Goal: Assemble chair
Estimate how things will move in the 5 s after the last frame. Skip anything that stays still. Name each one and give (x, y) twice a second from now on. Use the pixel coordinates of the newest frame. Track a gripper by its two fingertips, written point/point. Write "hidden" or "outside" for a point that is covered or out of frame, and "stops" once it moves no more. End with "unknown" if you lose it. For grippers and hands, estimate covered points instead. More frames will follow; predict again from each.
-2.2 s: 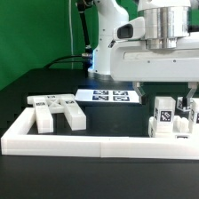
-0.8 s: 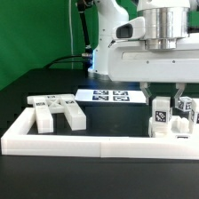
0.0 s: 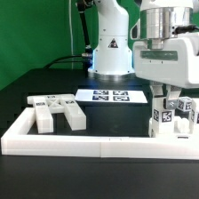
white chair leg: (164, 115) (164, 115) (164, 116) (164, 116) (164, 116) (162, 116) (159, 115) stops
white chair seat: (177, 131) (177, 131) (177, 131) (177, 131) (177, 131) (175, 131) (174, 131) (174, 131) (176, 129) (173, 131) (172, 131)
gripper: (161, 105)/(169, 107) (165, 104)/(168, 107) (163, 104)/(169, 109) (154, 103)/(180, 109) (145, 106)/(179, 108) (142, 107)/(178, 108) (152, 107)/(168, 107) (153, 106)/(168, 108) (156, 106)/(166, 108) (158, 105)/(162, 108) (160, 105)/(160, 108)

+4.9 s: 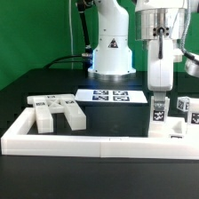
gripper: (160, 105)/(160, 108) (154, 103)/(165, 110) (149, 100)/(176, 105) (147, 100)/(181, 103) (146, 99)/(180, 101) (145, 100)/(179, 102) (144, 102)/(178, 104) (142, 105)/(176, 107) (144, 108)/(177, 109) (144, 114)/(177, 116) (142, 121)/(175, 123)

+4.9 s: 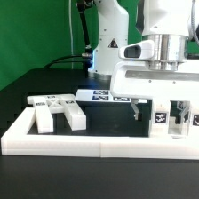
white chair leg: (161, 116) (161, 116) (160, 116) (155, 113) (148, 104) (140, 99) (130, 106) (119, 113) (113, 120) (117, 122) (117, 122)
white chair leg: (197, 118) (197, 118) (197, 118) (192, 115) (185, 106) (178, 101) (166, 109) (153, 117) (145, 124) (148, 126) (148, 126)
white chair seat: (174, 131) (174, 131) (173, 131) (168, 126) (163, 117) (157, 109) (148, 107) (139, 105) (133, 104) (137, 105) (137, 105)
gripper: (143, 120)/(176, 123) (141, 125)/(173, 128) (146, 126)/(166, 128) (146, 125)/(163, 126) (137, 103)/(154, 104) (136, 99)/(152, 101) (131, 93)/(147, 94) (121, 91)/(136, 94) (113, 88)/(131, 94) (102, 93)/(130, 101) (95, 86)/(124, 92)

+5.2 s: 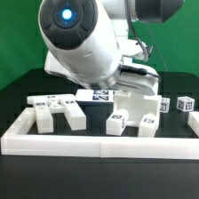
white chair leg: (117, 122) (117, 122) (117, 122) (117, 122) (117, 122) (117, 122) (118, 122) (118, 122) (119, 122) (120, 122) (121, 122)
white chair leg: (148, 126) (148, 126) (148, 126) (148, 126) (148, 126) (148, 126) (148, 126) (149, 126) (149, 126) (151, 126) (152, 127)
white chair seat: (137, 105) (137, 105) (137, 105) (137, 105) (137, 105) (137, 105) (138, 105) (138, 105) (139, 105) (142, 105) (144, 106)
gripper: (95, 83)/(124, 89) (95, 91)/(126, 97) (94, 93)/(127, 97) (92, 94)/(126, 95) (75, 91)/(108, 90) (66, 91)/(98, 88) (62, 92)/(92, 88) (60, 101)/(89, 97) (61, 109)/(89, 105) (66, 115)/(93, 111) (65, 117)/(92, 113)

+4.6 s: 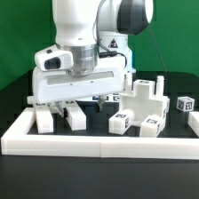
white chair backrest: (57, 110) (57, 110) (57, 110) (57, 110) (58, 110) (59, 110) (59, 107) (61, 101) (62, 96) (70, 85) (79, 77)
gripper: (66, 116)/(94, 112) (65, 117)/(92, 113) (60, 118)/(87, 113) (60, 119)/(87, 114) (64, 119)/(90, 115) (70, 118)/(82, 116) (70, 116)/(82, 115) (72, 105)/(85, 104) (73, 101)/(86, 100) (79, 91)/(92, 90) (87, 85)/(100, 84)

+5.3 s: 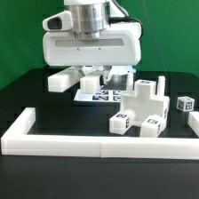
white chair backrest: (83, 75) (109, 54) (129, 59) (145, 62) (149, 66) (147, 67) (145, 67) (146, 67) (147, 67) (147, 67) (149, 68)
gripper: (87, 84)/(100, 84) (110, 60)/(122, 60) (137, 64)/(151, 64) (148, 65)/(163, 65) (155, 72)/(169, 73) (151, 72)/(166, 72) (150, 72)/(164, 73) (151, 73)/(165, 73) (153, 73)/(167, 73) (152, 72)/(167, 73) (155, 73)/(169, 73)

